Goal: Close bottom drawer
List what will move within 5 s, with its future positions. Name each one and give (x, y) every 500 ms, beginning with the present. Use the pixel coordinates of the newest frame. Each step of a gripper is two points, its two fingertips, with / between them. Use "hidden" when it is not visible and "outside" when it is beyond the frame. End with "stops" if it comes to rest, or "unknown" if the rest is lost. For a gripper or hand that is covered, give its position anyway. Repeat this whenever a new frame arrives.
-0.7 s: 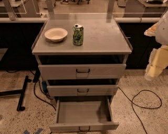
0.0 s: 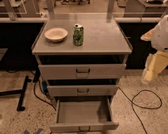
white robot gripper with yellow fingers: (141, 38)/(145, 82) (133, 56)/(137, 99) (123, 79)/(127, 118) (115, 100)/(116, 133) (110, 108)/(108, 133) (106, 109)/(101, 133) (102, 110)/(94, 133) (103, 111)/(95, 133) (105, 113)/(99, 133) (107, 122)/(103, 133) (108, 124)/(105, 133)

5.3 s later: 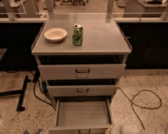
grey drawer with black handle: (84, 116) (84, 116) (84, 116) (84, 113) (83, 108) (83, 104) (83, 102) (83, 100) (83, 99) stops
white robot gripper with yellow fingers: (106, 132)/(108, 133) (108, 133)/(110, 133) (108, 132)/(110, 133) (106, 128)/(108, 132) (102, 122)/(104, 125) (98, 116)/(99, 119) (95, 111)/(93, 115) (100, 107)/(92, 122) (102, 106)/(93, 125) (101, 105)/(93, 124) (101, 103)/(92, 122)

